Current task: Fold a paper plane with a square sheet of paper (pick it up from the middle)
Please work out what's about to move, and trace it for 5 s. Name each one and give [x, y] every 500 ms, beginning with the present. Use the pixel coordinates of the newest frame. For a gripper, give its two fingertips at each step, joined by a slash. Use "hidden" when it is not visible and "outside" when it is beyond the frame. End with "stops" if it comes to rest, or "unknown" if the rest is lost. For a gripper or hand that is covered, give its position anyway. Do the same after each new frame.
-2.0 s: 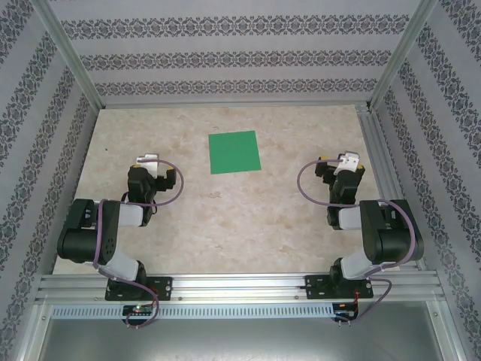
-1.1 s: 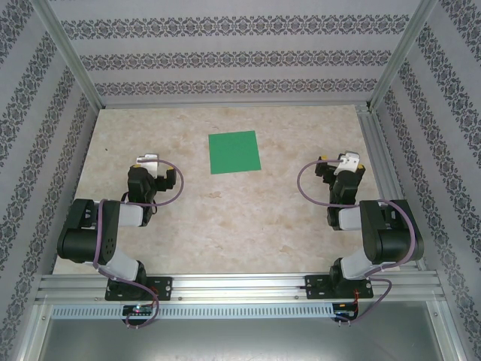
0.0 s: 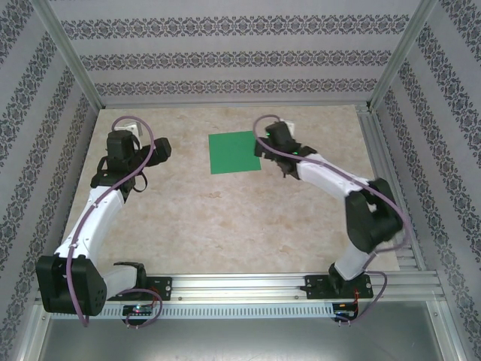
green square paper sheet: [234, 152] [234, 152] [239, 156] [265, 183] [271, 194] stops
robot's left gripper: [139, 151]/[164, 144] [142, 156]/[167, 148] [142, 158]/[167, 151] [143, 159]/[168, 152] [143, 159]/[168, 150] [144, 159]/[168, 151] [144, 161]/[169, 152] [144, 161]/[169, 153] [146, 163]/[170, 155] [146, 162]/[170, 154] [151, 165]/[174, 156]
robot's right gripper: [262, 145]/[287, 149] [224, 151]/[245, 153] [227, 161]/[248, 162] [259, 202]/[283, 199] [256, 193]/[282, 190] [262, 193]/[286, 190] [260, 196]/[282, 192] [261, 196]/[279, 193] [261, 195]/[280, 192] [261, 201]/[285, 197] [262, 202]/[280, 199]

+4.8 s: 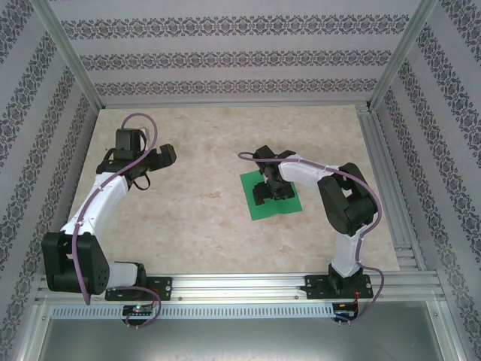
green square paper sheet: [271, 193] [266, 194] [233, 182] [237, 198] stops
robot's left gripper: [146, 162]/[171, 154] [168, 182]/[189, 173] [199, 191]/[212, 186] [221, 191]/[227, 189] [228, 192]/[231, 191] [230, 194]/[232, 193] [230, 194]/[232, 193] [230, 192]/[234, 191] [228, 187]/[233, 185] [225, 186]/[230, 184] [224, 186]/[229, 184]
robot's right gripper: [261, 203]/[282, 199] [262, 201]/[271, 200] [235, 190]/[239, 191] [238, 204]/[243, 206] [239, 204]/[244, 206] [241, 200]/[252, 202] [239, 195]/[251, 196] [242, 199]/[250, 199] stops

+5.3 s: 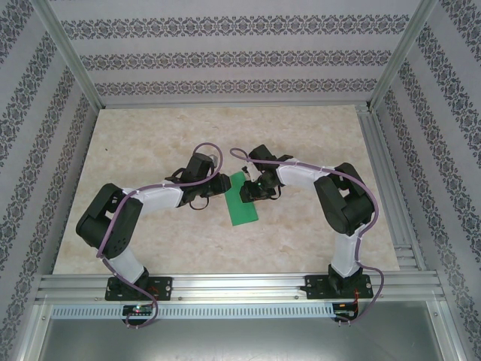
robot's left gripper: [224, 186]/[229, 184] [227, 193]/[231, 192] [232, 196]/[235, 195] stops
robot's right gripper: [244, 200]/[252, 199] [244, 200]/[252, 199] [244, 201]/[252, 199] [244, 201]/[252, 199] [244, 201]/[252, 199] [243, 199]/[253, 198] [240, 191]/[245, 191] [246, 199]/[249, 199] [245, 199]/[247, 199] [248, 210]/[250, 210] [251, 218]/[252, 218]

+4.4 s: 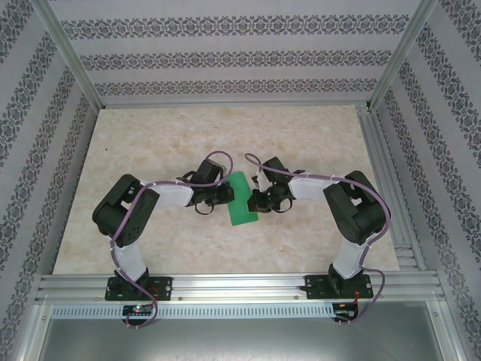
green square paper sheet: [240, 199] [240, 199] [240, 199] [241, 199] [241, 199] [241, 199] [242, 199] [242, 199] [242, 199] [233, 201] [230, 202]
robot's left gripper: [231, 198]/[232, 198] [231, 198]/[232, 198] [231, 198]/[232, 198] [231, 198]/[232, 198] [231, 198]/[232, 198] [231, 198]/[232, 198] [231, 198]/[232, 198] [231, 198]/[232, 198] [231, 198]/[232, 198] [236, 192]/[239, 191] [239, 189]/[240, 189]
robot's right gripper: [248, 210]/[250, 211] [251, 218]/[252, 218] [238, 189]/[239, 189] [245, 188]/[247, 189] [241, 178]/[242, 179] [241, 177]/[243, 177] [241, 174]/[243, 174] [239, 176]/[241, 177] [248, 204]/[250, 204] [244, 205]/[246, 205] [236, 206]/[238, 207]

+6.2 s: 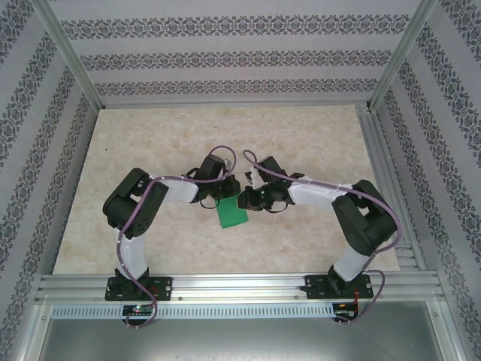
robot's left gripper: [238, 190]/[239, 190] [238, 190]/[239, 189] [239, 183]/[240, 182] [234, 169]/[235, 169] [230, 158]/[232, 157] [242, 186]/[244, 186] [241, 182]/[243, 181] [240, 179]/[241, 179] [234, 170]/[235, 170] [205, 162]/[214, 159] [197, 197]/[211, 190]
robot's right gripper: [237, 208]/[240, 208] [240, 215]/[242, 216] [241, 216]/[243, 216] [241, 216]/[243, 216] [241, 216]/[242, 216] [241, 216]/[243, 216] [241, 216]/[243, 216] [241, 216]/[243, 216] [241, 216]/[243, 216] [235, 203]/[240, 203] [230, 192]/[235, 193]

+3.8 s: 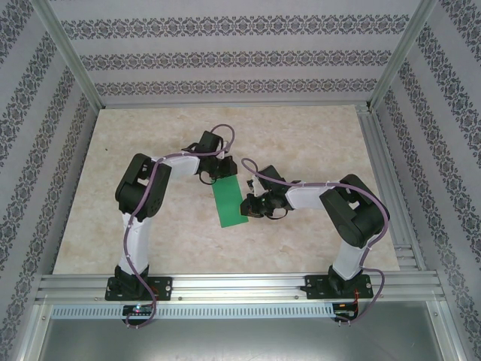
robot's left gripper: [234, 173]/[235, 172] [220, 163]/[225, 161] [193, 183]/[207, 177] [210, 202]/[223, 196] [218, 205]/[226, 202] [221, 205]/[222, 205] [219, 203]/[221, 202] [225, 216]/[231, 214] [230, 222]/[234, 221] [233, 211]/[237, 209] [231, 212]/[239, 209]
robot's right gripper: [241, 216]/[243, 216] [241, 215]/[244, 216] [228, 189]/[234, 189] [228, 189]/[234, 189] [233, 184]/[243, 186] [241, 189]/[248, 191] [234, 206]/[237, 206] [241, 209]/[244, 209] stops

